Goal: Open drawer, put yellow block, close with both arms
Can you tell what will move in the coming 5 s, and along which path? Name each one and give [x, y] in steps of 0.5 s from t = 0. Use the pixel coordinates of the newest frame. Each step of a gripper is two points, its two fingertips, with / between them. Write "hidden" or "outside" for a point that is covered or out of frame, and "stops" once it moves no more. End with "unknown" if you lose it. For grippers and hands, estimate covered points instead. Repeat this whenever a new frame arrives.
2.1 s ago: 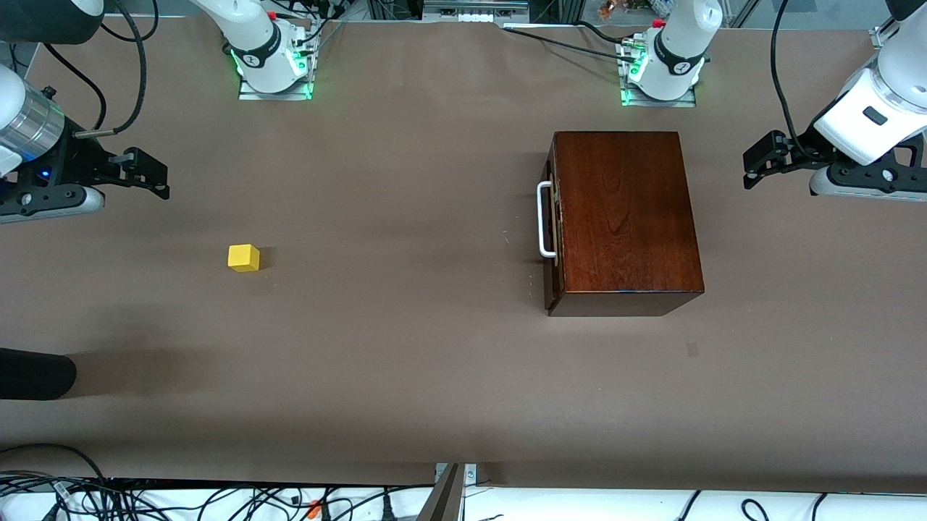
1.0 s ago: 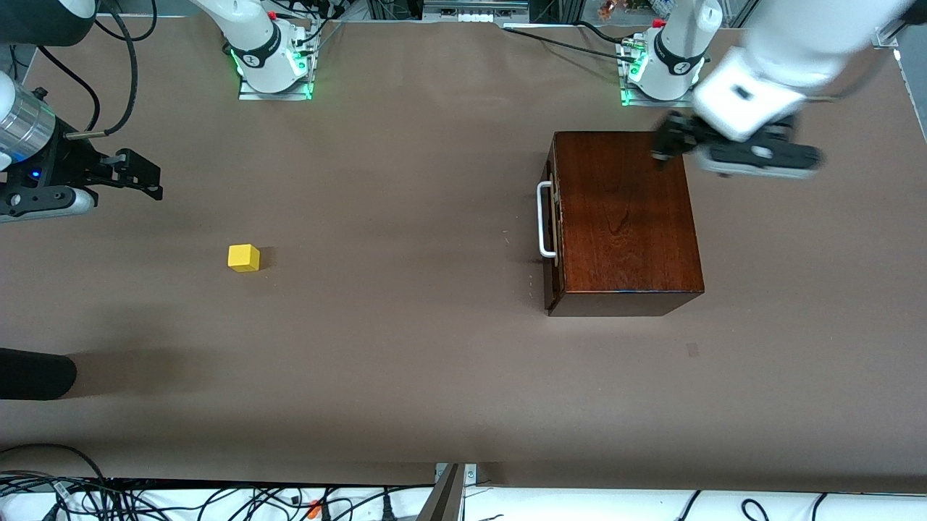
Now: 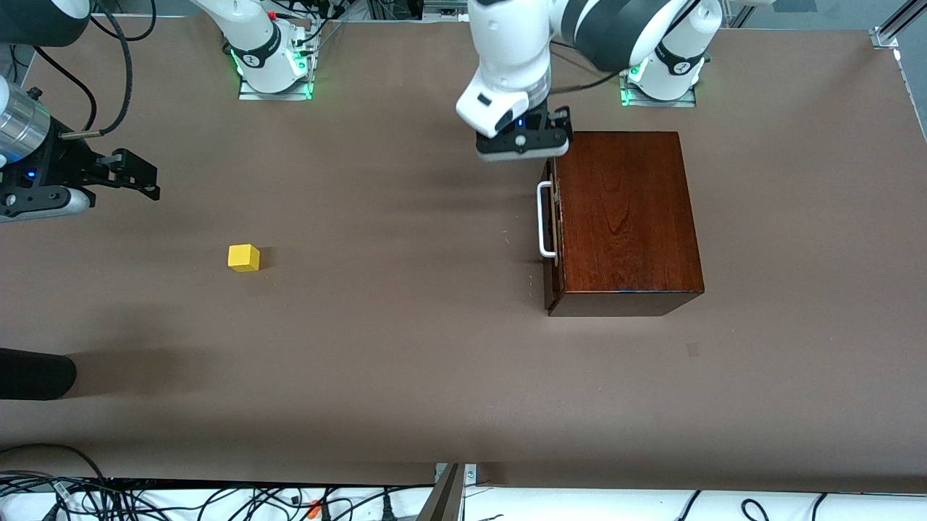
wooden drawer with white handle: [614, 220] [614, 220] [614, 220] [614, 220] [614, 220] [609, 220] [593, 220] [578, 220] [563, 220] [549, 220] [545, 220]
robot's left gripper: [501, 155]/[551, 151] [499, 192]/[544, 187] [500, 210]/[541, 205] [504, 220]/[544, 215] [503, 223]/[543, 217] [499, 225]/[539, 217] [478, 223]/[517, 216] [467, 223]/[506, 215] [449, 219]/[489, 212] [433, 218]/[473, 211] [422, 219]/[464, 211]
robot's right gripper: [96, 201]/[155, 195] [90, 201]/[149, 196] [89, 202]/[147, 197] [88, 202]/[147, 198] [85, 203]/[143, 199] [82, 203]/[141, 199] [82, 203]/[140, 200] [77, 203]/[135, 200] [77, 204]/[135, 201] [85, 209]/[141, 206] [117, 229]/[169, 225]

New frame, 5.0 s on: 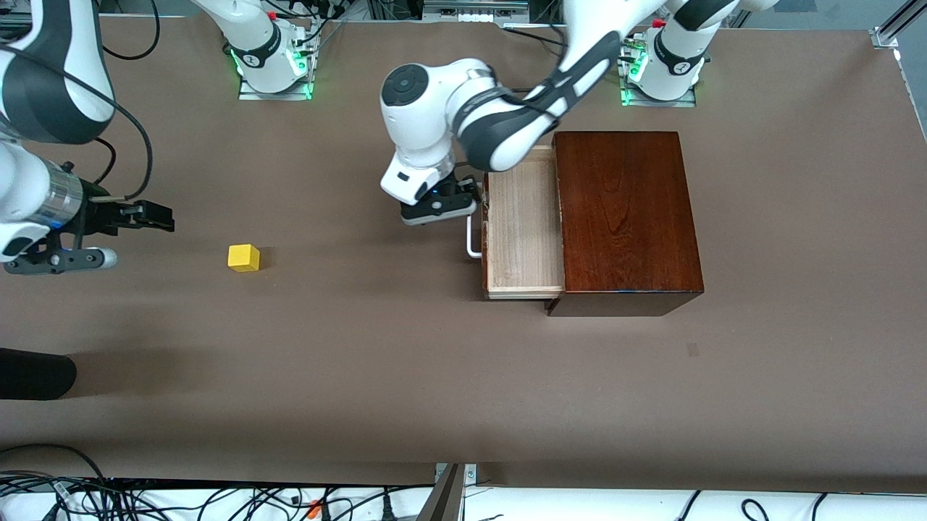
yellow block: [243, 258] [243, 258] [243, 258] [243, 258] [243, 258] [243, 258] [244, 259] [275, 253] [357, 229] [438, 204] [496, 191]
robot's left gripper: [424, 220]/[466, 211] [533, 214]/[586, 204] [641, 234]/[696, 225] [726, 219]/[781, 214] [760, 187]/[817, 186] [766, 185]/[825, 189] [770, 186]/[828, 190] stops
robot's right gripper: [119, 230]/[171, 226] [144, 239]/[193, 235] [173, 247]/[217, 243] [199, 259]/[239, 255] [211, 261]/[249, 258] [218, 256]/[254, 253] [225, 256]/[251, 254] [236, 263]/[259, 258] [302, 249]/[326, 236] [440, 205]/[457, 185] [494, 195]/[505, 175]

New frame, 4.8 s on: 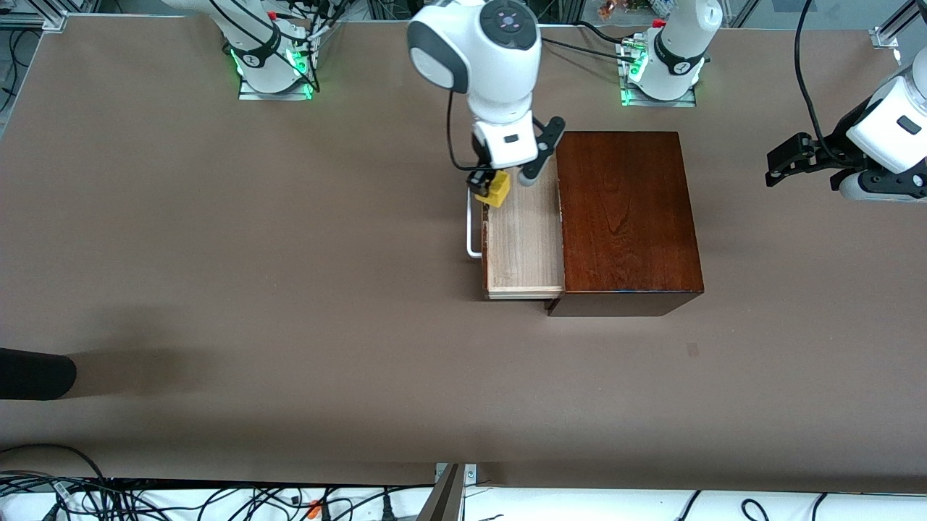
yellow block: [492, 188] [503, 197] [512, 206] [507, 214] stops
robot's left gripper: [770, 180]/[830, 183] [770, 181]/[830, 183] [769, 181]/[829, 184] [769, 181]/[829, 184] [769, 181]/[829, 184] [769, 181]/[829, 184] [770, 181]/[831, 184] [726, 175]/[786, 184] [618, 152]/[671, 175] [513, 129]/[545, 172] [467, 124]/[467, 166]
robot's right gripper: [483, 193]/[496, 173] [502, 201]/[512, 182] [509, 213]/[513, 193] [505, 220]/[506, 199] [502, 224]/[502, 203] [498, 230]/[500, 194] [422, 244]/[443, 200] [282, 243]/[324, 197] [167, 212]/[219, 174] [112, 166]/[167, 142] [121, 177]/[179, 166]

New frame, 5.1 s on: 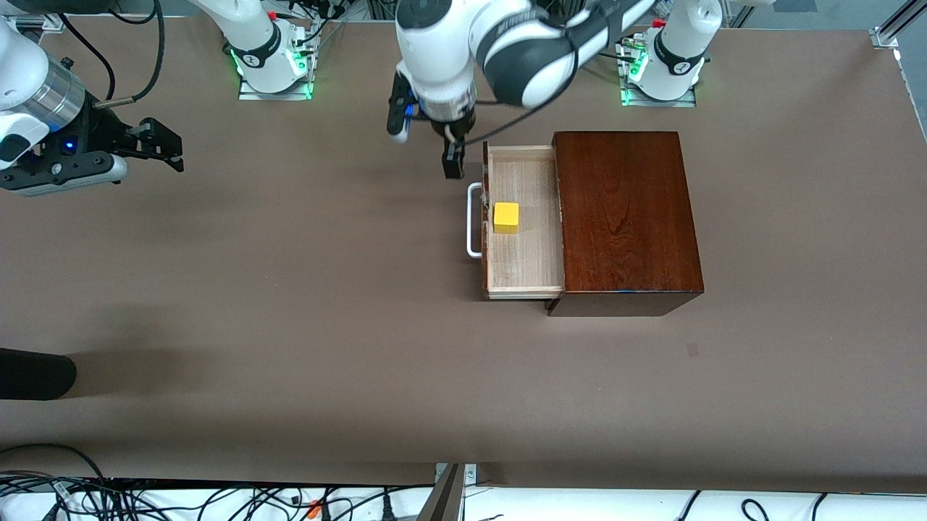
yellow block: [505, 217] [505, 217] [505, 217] [513, 217] [533, 217] [554, 217] hidden hidden hidden hidden hidden
wooden drawer with white handle: [545, 220] [545, 220] [545, 220] [552, 220] [572, 220] [593, 220] [610, 220] stops
robot's left gripper: [464, 134]/[460, 175] [465, 179]/[458, 217] [470, 188]/[463, 225] [482, 190]/[477, 229] [503, 195]/[502, 234] [526, 201]/[528, 242] [550, 204]/[553, 245] [551, 204]/[555, 246] [508, 191]/[530, 229] [522, 171]/[568, 194] [591, 174]/[652, 188]
robot's right gripper: [121, 178]/[178, 167] [104, 179]/[164, 170] [100, 188]/[160, 179] [98, 188]/[158, 180] [98, 188]/[158, 180] [97, 188]/[158, 180] [97, 188]/[157, 180] [97, 188]/[157, 180] [78, 191]/[136, 187] [95, 191]/[152, 187] [115, 208]/[173, 201]

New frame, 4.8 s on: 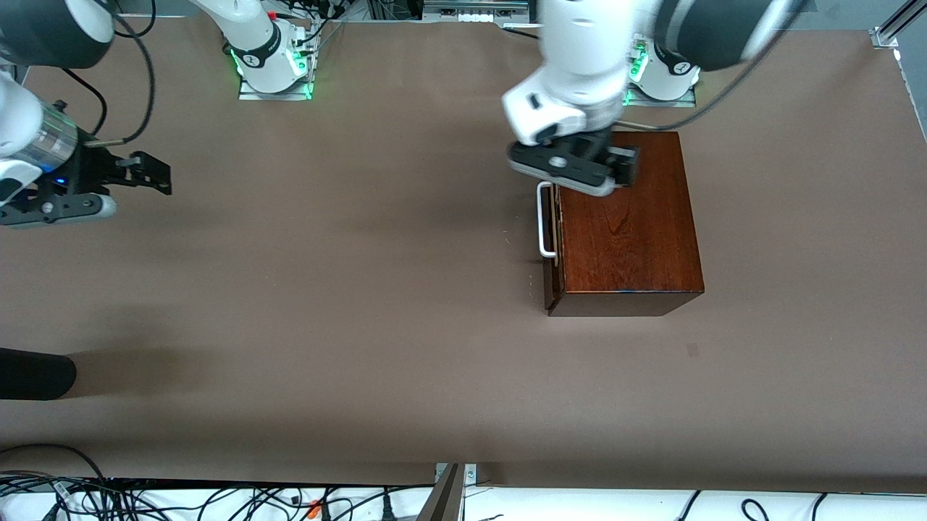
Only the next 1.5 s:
robot's left gripper: [552, 171]/[607, 189] [644, 177]/[708, 183] [736, 193]/[797, 196] [747, 192]/[807, 196]
robot's right gripper: [110, 196]/[167, 190] [101, 206]/[162, 198] [92, 188]/[153, 181] [91, 185]/[152, 178]

